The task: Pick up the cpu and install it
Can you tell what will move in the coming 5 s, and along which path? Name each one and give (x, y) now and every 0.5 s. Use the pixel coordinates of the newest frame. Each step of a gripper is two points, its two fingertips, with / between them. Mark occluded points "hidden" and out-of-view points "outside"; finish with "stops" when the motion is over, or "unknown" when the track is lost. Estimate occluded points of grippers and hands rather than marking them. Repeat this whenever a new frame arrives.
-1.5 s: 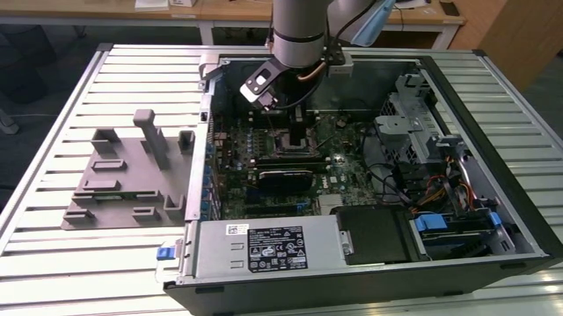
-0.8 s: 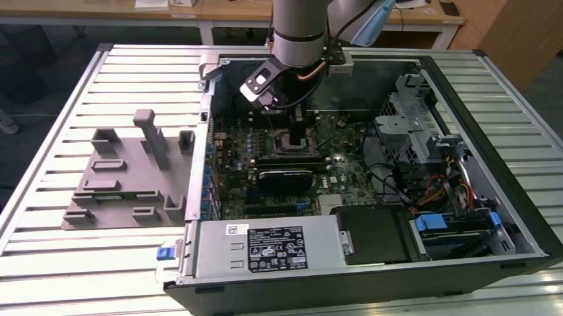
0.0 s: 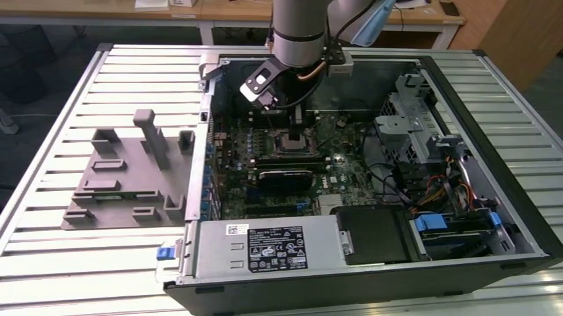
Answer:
gripper: (293, 144)/(292, 134) (293, 141)/(292, 138) (293, 139)/(293, 139) (293, 139)/(293, 139) (294, 138)/(294, 138) (295, 135)/(295, 134) (295, 134)/(295, 134) stops

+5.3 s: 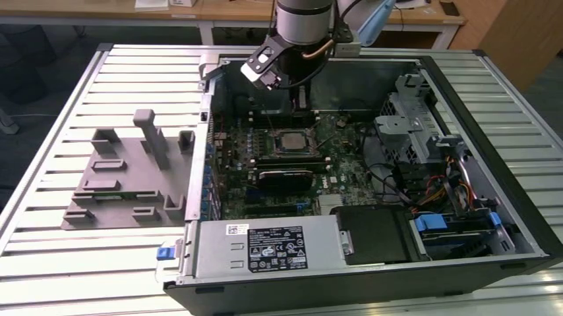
gripper: (296, 128)/(296, 128) (296, 125)/(296, 125) (297, 123)/(297, 123) (297, 123)/(297, 123) (299, 123)/(299, 123) (302, 123)/(302, 123) (306, 123)/(306, 123) (310, 123)/(310, 123) (314, 123)/(314, 123) (319, 123)/(319, 123) (324, 123)/(324, 123)

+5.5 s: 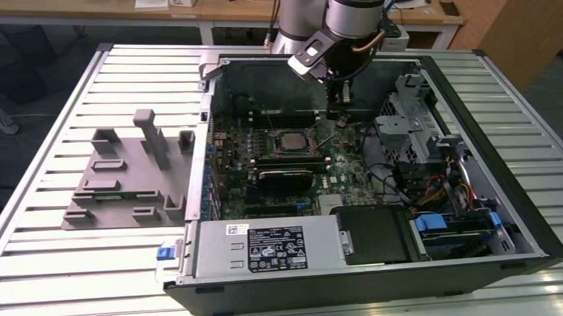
gripper: (329, 123)/(329, 123) (335, 123)/(335, 123) (337, 124)/(337, 124) (337, 125)/(337, 125) (341, 126)/(341, 126) (340, 129)/(340, 129) (339, 130)/(339, 130) (339, 130)/(339, 130) (337, 130)/(337, 130) (334, 130)/(334, 130) (332, 130)/(332, 129)

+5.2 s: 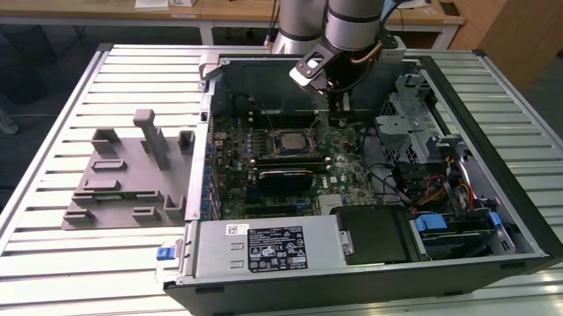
metal CPU socket lever: (322, 139) (320, 137) (318, 137) (316, 136) (313, 136) stops
gripper: (331, 129)/(331, 129) (328, 129)/(328, 129) (324, 129)/(324, 128) (319, 128)/(319, 128) (314, 128)/(314, 128) (310, 129)/(310, 128) (304, 129)/(304, 129) (299, 129)/(299, 129) (297, 130)/(297, 130) (294, 132)/(294, 132) (292, 134)/(292, 133)

